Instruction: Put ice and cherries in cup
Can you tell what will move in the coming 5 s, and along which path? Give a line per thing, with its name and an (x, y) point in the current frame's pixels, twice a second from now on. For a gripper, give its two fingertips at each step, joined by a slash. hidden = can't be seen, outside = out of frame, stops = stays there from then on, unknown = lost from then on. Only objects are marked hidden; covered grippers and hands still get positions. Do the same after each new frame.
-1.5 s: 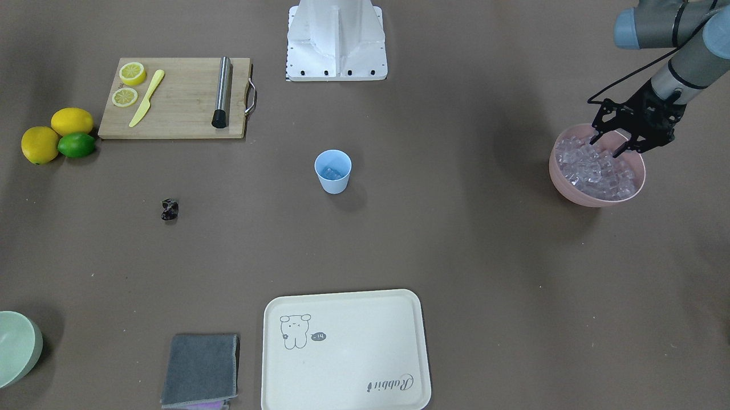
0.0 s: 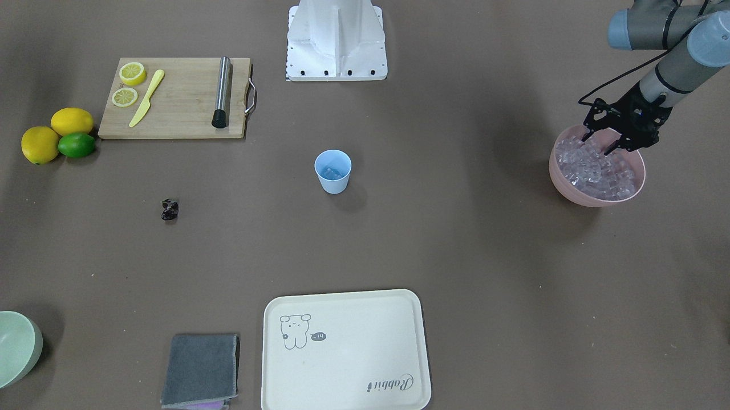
clear ice cube: (589, 149) (589, 149) (589, 149) (588, 149) (588, 149) (598, 153) (564, 168) (503, 179) (423, 173) (343, 166) (331, 167)
robot's left gripper: (603, 152)/(583, 139) (600, 151)/(580, 138) (595, 149)/(583, 142) (593, 148)/(585, 143) (591, 148)/(584, 143) (607, 152)/(598, 146) (604, 174)/(594, 168) (486, 176)/(476, 170) (354, 154)/(344, 149) (335, 162)/(325, 157) (338, 162)/(327, 157)

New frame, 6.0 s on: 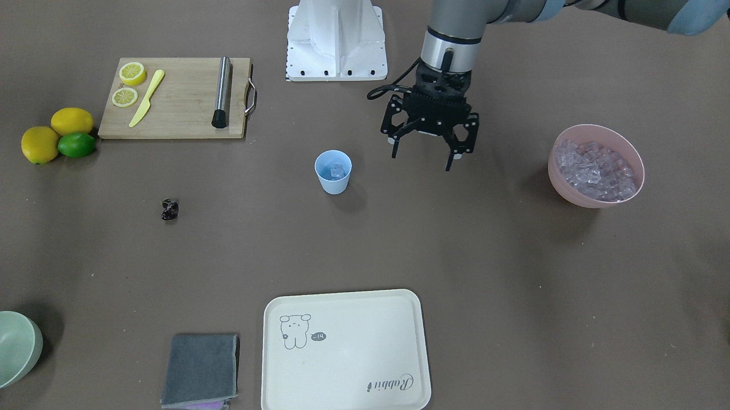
pair of dark cherries: (170, 210) (170, 210) (170, 210) (170, 210) (170, 210) (170, 210) (175, 209) (205, 203) (236, 197) (269, 187) (304, 175)
robot's left gripper: (442, 169)/(394, 157) (544, 187)/(489, 185) (606, 195)/(553, 200) (632, 186)/(581, 193) (637, 185)/(586, 193) (638, 186)/(587, 193) (638, 186)/(587, 193) (638, 185)/(586, 192) (646, 186)/(594, 193) outside/(683, 187) outside
robot's right gripper: outside (73, 165)/(23, 178) (150, 183)/(104, 199) (191, 189)/(149, 203) (183, 201)/(143, 209) (178, 206)/(148, 210) (179, 204)/(162, 206) (176, 202)/(174, 202) (218, 196)/(217, 196) (284, 179)/(283, 179) (310, 166)/(309, 167)

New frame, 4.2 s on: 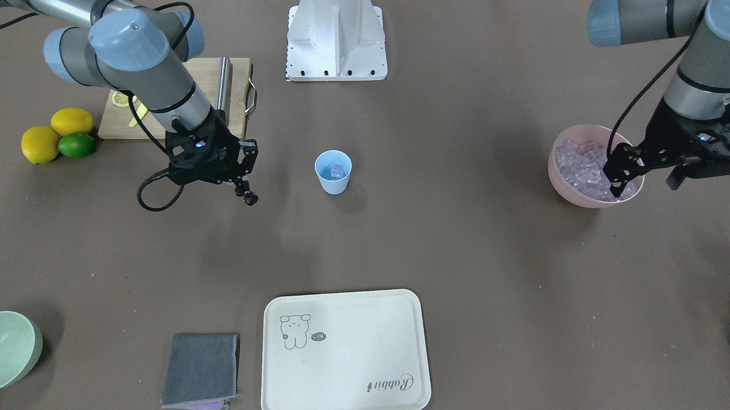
pair of dark cherries: (246, 195) (281, 182) (313, 169) (333, 158) (334, 163) (335, 168) stops
robot's left gripper: (668, 187)/(614, 193) outside/(713, 183) outside outside outside outside outside outside outside outside outside
robot's right gripper: (245, 190)/(243, 190) (297, 173)/(296, 174) (318, 162)/(317, 162) (338, 150)/(337, 151) (339, 154)/(338, 155) (343, 152)/(331, 158) (301, 148)/(258, 161) (157, 168)/(105, 182) outside outside outside

